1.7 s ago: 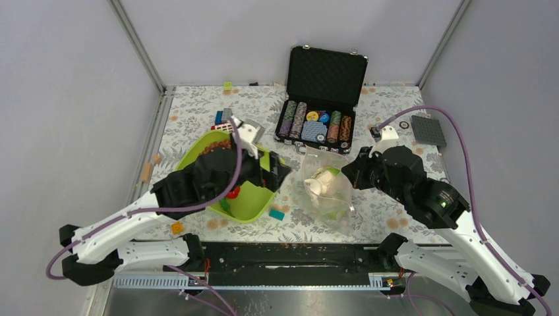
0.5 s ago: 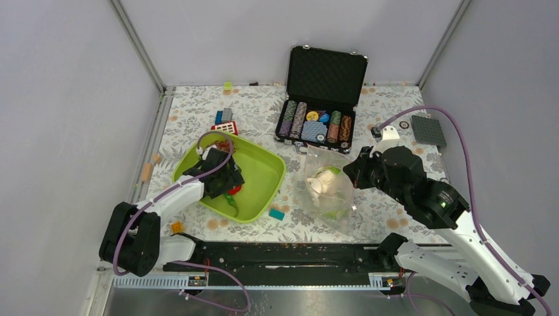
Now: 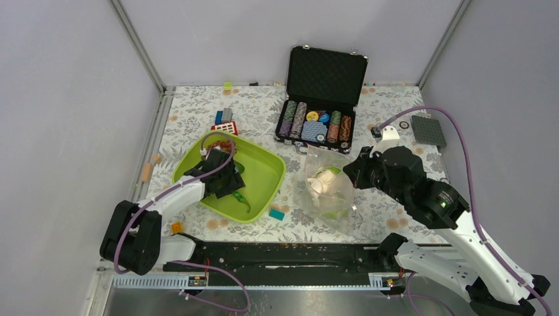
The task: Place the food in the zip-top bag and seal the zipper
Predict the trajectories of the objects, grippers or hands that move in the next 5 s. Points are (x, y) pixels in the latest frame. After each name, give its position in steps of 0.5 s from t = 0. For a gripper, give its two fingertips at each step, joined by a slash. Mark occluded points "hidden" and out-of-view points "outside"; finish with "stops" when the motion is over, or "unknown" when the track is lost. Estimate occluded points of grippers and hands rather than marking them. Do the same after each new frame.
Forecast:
clear zip-top bag: (330, 189) (330, 189) (328, 189) (329, 189) (331, 189) (330, 188) (341, 184) (349, 184) stops
red-orange pepper: hidden (220, 140) (305, 147) (329, 163) (326, 194) (325, 196) (337, 195) (345, 192) (339, 190) stops
white garlic bulb: (322, 182) (322, 182) (321, 184) (325, 186) hidden (328, 182) (337, 180) (347, 179) stops
light green cabbage: (333, 194) (333, 194) (332, 195) (333, 196) (334, 197) (335, 197) (349, 194) (358, 194) stops
robot's left gripper: (231, 191)/(243, 185) (236, 151)/(248, 147) (310, 158)/(320, 167) (325, 174)/(336, 186) (325, 174)/(343, 195) (281, 157)/(306, 174) (216, 166)/(244, 161) (202, 186)/(227, 175) (208, 193)/(228, 180) (215, 190)/(227, 181) (221, 184)/(223, 183)
robot's right gripper: (345, 167)/(345, 167) (344, 167)/(344, 167) (343, 168)/(343, 168) (344, 168)/(344, 168) (344, 168)/(344, 168) (345, 168)/(345, 168) (352, 155)/(352, 155) (364, 155)/(364, 155) (358, 154)/(358, 154) stops

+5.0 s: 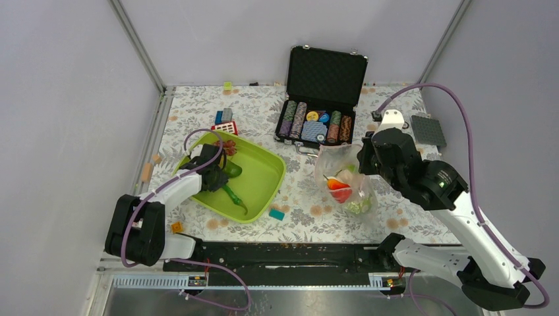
clear zip-top bag: (346, 182) (347, 183) (337, 185) (326, 187) (322, 189) (328, 190) (331, 189) (331, 186) (326, 186) (325, 185) (315, 189)
red-orange pepper: (339, 189) (341, 191) (331, 194) (321, 197) (317, 201) (321, 200) (322, 198) (321, 194) (313, 191) (315, 193) (304, 195)
long green chili: (231, 193) (229, 189) (249, 157) (270, 125) (317, 133) (328, 139) (331, 155) (333, 163) (333, 166) (333, 169) (326, 176)
white garlic bulb: (343, 178) (344, 178) (332, 180) (321, 182) (319, 185) (321, 183) hidden (321, 179) (318, 178) (318, 179) (310, 180)
light green cabbage: (355, 192) (355, 192) (343, 194) (331, 195) (331, 199) (336, 200) (339, 199) (339, 198) (333, 199) (334, 197) (321, 202)
robot's left gripper: (221, 184)/(223, 183) (218, 177)/(221, 176) (224, 160)/(226, 158) (269, 122)/(271, 124) (323, 139)/(325, 143) (328, 146)/(331, 149) (333, 160)/(336, 163) (334, 168)/(341, 176) (309, 164)/(329, 185) (283, 158)/(310, 167) (295, 162)/(295, 162)
robot's right gripper: (359, 154)/(359, 154) (360, 155)/(360, 155) (359, 155)/(359, 155) (341, 158)/(341, 158) (334, 161)/(334, 161) (334, 159)/(334, 159) (336, 154)/(336, 154) (334, 153)/(334, 153) (335, 153)/(335, 153) (334, 156)/(334, 156) (328, 163)/(328, 163)

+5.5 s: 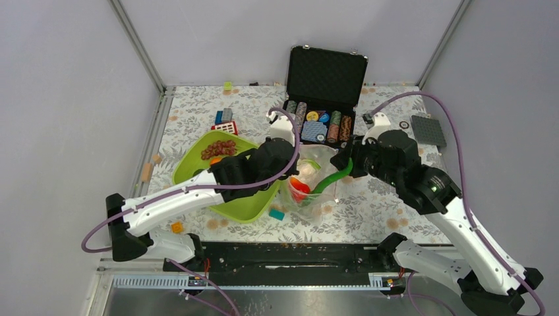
clear zip-top bag: (309, 182) (303, 179) (296, 181) (294, 181) (294, 181) (298, 178) (302, 180) (300, 184) (303, 185) (307, 182) (311, 184)
red-orange pepper: (299, 189) (294, 184) (287, 185) (285, 184) (286, 184) (291, 183) (301, 190) (297, 194) (304, 189) (313, 184) (315, 188)
long green chili: (326, 182) (328, 184) (319, 187) (315, 183) (314, 182) (316, 176) (321, 180) (314, 189) (315, 192) hidden (327, 187)
white garlic bulb: (306, 170) (299, 167) (294, 170) (292, 169) (293, 168) (295, 167) (297, 169) (295, 175) (296, 172) (298, 171) (301, 177)
light green cabbage: (308, 190) (303, 188) (297, 191) (296, 190) (297, 190) (300, 190) (303, 194) (301, 196) (304, 196) (307, 192) (310, 198)
robot's left gripper: (297, 154)/(298, 154) (288, 149)/(288, 149) (279, 152)/(279, 152) (274, 150)/(274, 150) (275, 150)/(275, 150) (279, 149)/(279, 149) (287, 145)/(287, 145) (289, 147)/(289, 147) (291, 148)/(292, 148) (293, 150)/(294, 150) (297, 153)/(298, 153)
robot's right gripper: (331, 159)/(339, 158) (349, 155)/(366, 157) (360, 145)/(382, 149) (361, 164)/(381, 156) (322, 168)/(331, 161) (324, 155)/(324, 155) (320, 162)/(320, 162) (318, 161)/(319, 161) (317, 161)/(318, 160) (323, 158)/(324, 158) (326, 172)/(327, 172)

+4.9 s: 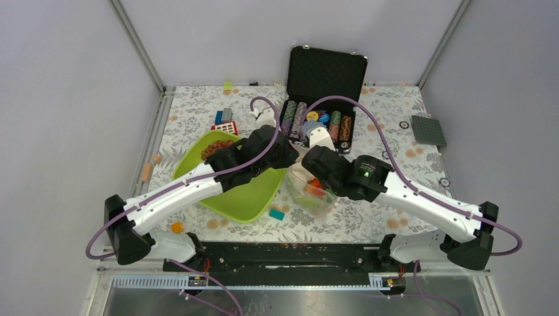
clear zip-top bag: (311, 184) (312, 183) (312, 183) (312, 183) (313, 183) (320, 181) (335, 181) (334, 193) (331, 198) stops
red-orange pepper: (315, 188) (315, 191) (316, 192) (316, 192) (318, 192) (327, 188) (341, 192) hidden hidden hidden hidden
long green chili: (327, 187) (328, 188) (329, 186) (329, 185) (330, 185) (341, 181) (353, 184) (328, 190) (315, 192) stops
white garlic bulb: (300, 176) (301, 178) (304, 178) (305, 177) (305, 177) (313, 177) (329, 182) (326, 195) (322, 201) stops
light green cabbage: (310, 197) (312, 200) (313, 201) (314, 201) (314, 200) (322, 197) (341, 202) (348, 207) stops
robot's left gripper: (297, 153)/(297, 153) (298, 151)/(298, 151) (297, 150)/(298, 150) (297, 150)/(297, 150) (296, 149)/(296, 149) (298, 145)/(299, 145) (308, 138)/(311, 138) (286, 147)/(313, 151) (220, 168)/(244, 157) (215, 175)/(234, 158) (217, 175)/(228, 160)
robot's right gripper: (326, 171)/(327, 170) (320, 183)/(329, 177) (330, 177)/(353, 162) (331, 187)/(353, 177) (338, 189)/(347, 186) (352, 169)/(352, 169) (364, 162)/(364, 162) (335, 176)/(335, 176) stops

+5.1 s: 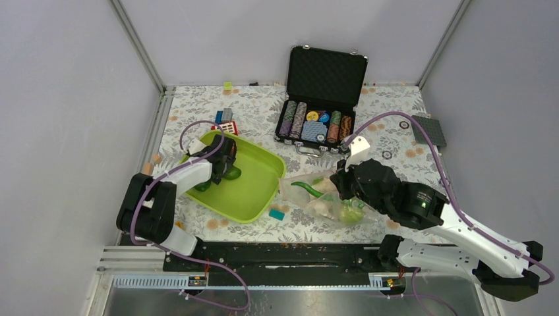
clear zip-top bag: (331, 198) (330, 193) (330, 187) (325, 181) (315, 179) (314, 185) (325, 188) (331, 192) (317, 187) (315, 183) (314, 183)
red-orange pepper: hidden hidden hidden (339, 178) (323, 173) (322, 177) hidden (338, 191) (323, 182) (321, 188) (332, 183)
long green chili: (314, 192) (319, 190) (324, 187) (324, 183) (309, 182) (307, 187) (318, 191) (323, 197) (306, 187) (310, 184) (308, 182)
orange-green mango: (226, 169) (243, 159) (263, 146) (280, 137) (300, 147) (314, 163) (315, 177) (314, 186) (311, 186) (322, 177) (320, 173)
white garlic bulb: (321, 201) (322, 195) (323, 189) (320, 182) (306, 186) (306, 196) (313, 201) (318, 204) (310, 199) (307, 193) (303, 192)
light green cabbage: (348, 210) (348, 205) (348, 199) (344, 192) (328, 188) (325, 193) (340, 192) (339, 205) (331, 201) (328, 201) (326, 201)
robot's left gripper: (219, 175)/(227, 162) (225, 171)/(234, 160) (260, 153)/(272, 148) (277, 132)/(290, 132) (292, 139)/(305, 142) (312, 152)/(325, 162) (311, 169)/(321, 185) (307, 180)/(316, 195) (298, 169)/(315, 195) (262, 159)/(287, 172) (203, 162)/(227, 148)
robot's right gripper: (332, 176)/(332, 176) (345, 166)/(345, 166) (351, 164)/(351, 164) (341, 153)/(341, 153) (335, 151)/(335, 151) (334, 162)/(334, 162) (327, 163)/(327, 163) (327, 167)/(327, 167) (331, 165)/(331, 165) (343, 159)/(343, 159) (341, 159)/(341, 159)

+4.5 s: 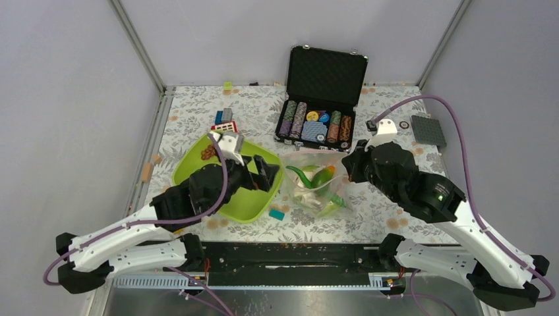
red-orange pepper: (321, 188) (332, 183) (334, 183) (334, 183) (332, 184) (328, 186) (324, 188) (325, 189) hidden hidden hidden
dark green avocado: hidden (202, 180) (202, 180) (205, 179) (224, 175) (256, 169) (288, 163) (319, 168) (322, 166) (313, 188) (310, 191)
white garlic bulb: (307, 193) (303, 192) (305, 189) (305, 189) (304, 190) (304, 191) (303, 193) (307, 196) (307, 200) (313, 204) (315, 204)
robot's left gripper: (251, 158)/(278, 165) (199, 164)/(222, 149) (189, 180)/(209, 162) (195, 180)/(211, 166) (201, 181)/(214, 171) (209, 168)/(222, 158) (274, 149)/(287, 158) (314, 163)/(326, 179) (315, 159)/(327, 176) (302, 158)/(319, 184) (238, 128)/(266, 131)
robot's right gripper: (344, 159)/(344, 159) (341, 159)/(341, 159) (343, 158)/(343, 158) (342, 158)/(342, 158) (343, 159)/(343, 159) (343, 161)/(343, 161) (342, 164)/(342, 164) (343, 168)/(343, 168) stops

